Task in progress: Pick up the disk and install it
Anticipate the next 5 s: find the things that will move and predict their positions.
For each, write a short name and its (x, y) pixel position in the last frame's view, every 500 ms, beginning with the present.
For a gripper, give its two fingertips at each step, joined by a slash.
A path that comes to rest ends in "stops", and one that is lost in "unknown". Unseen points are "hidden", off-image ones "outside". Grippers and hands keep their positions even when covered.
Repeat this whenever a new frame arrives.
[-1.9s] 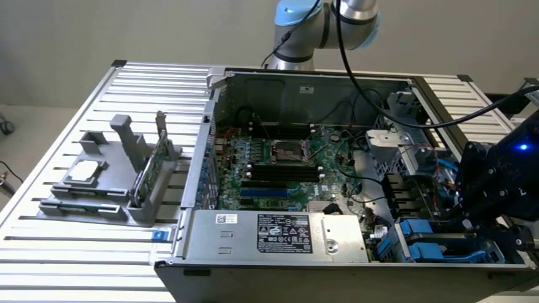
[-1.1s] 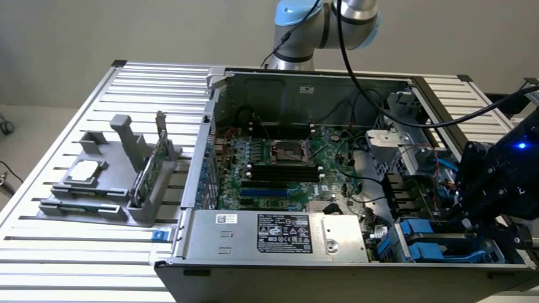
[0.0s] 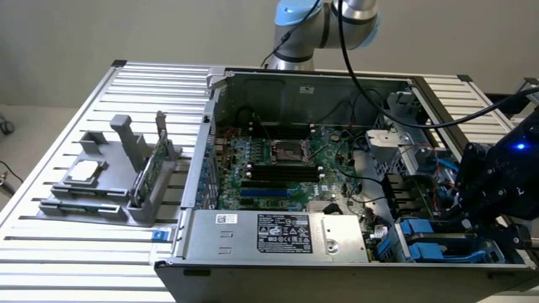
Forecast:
gripper: (453, 229)/(451, 224) (453, 229)/(451, 224) (458, 227)/(454, 216) (449, 226)/(445, 215) (433, 226)/(429, 214) (431, 225)/(428, 214) (431, 225)/(428, 214) (431, 224)/(427, 213) (434, 198)/(430, 188) (443, 197)/(439, 187) (446, 199)/(442, 189)

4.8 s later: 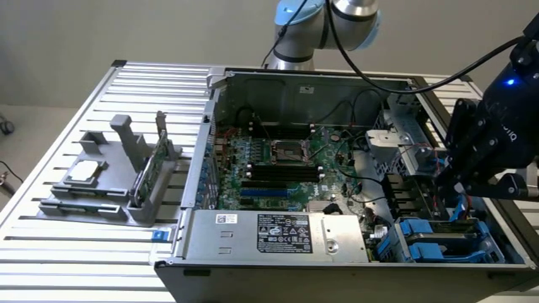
gripper: (445, 198)/(441, 188) (447, 201)/(443, 190) (450, 203)/(444, 190) (450, 206)/(444, 190) (450, 208)/(444, 193) (450, 210)/(444, 194) (449, 210)/(444, 198) (447, 208)/(445, 203) (447, 209)/(445, 204) (447, 211)/(445, 206) (448, 216)/(446, 211)

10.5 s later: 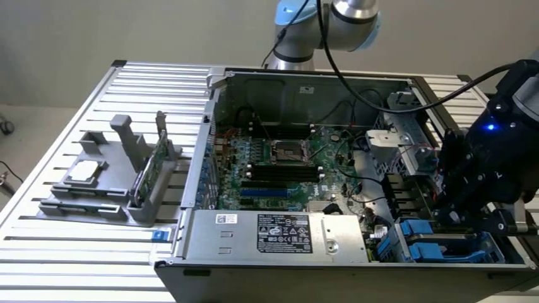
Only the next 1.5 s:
gripper: (443, 223)/(438, 211) (432, 220)/(427, 209) (425, 219)/(420, 208) (425, 219)/(420, 208)

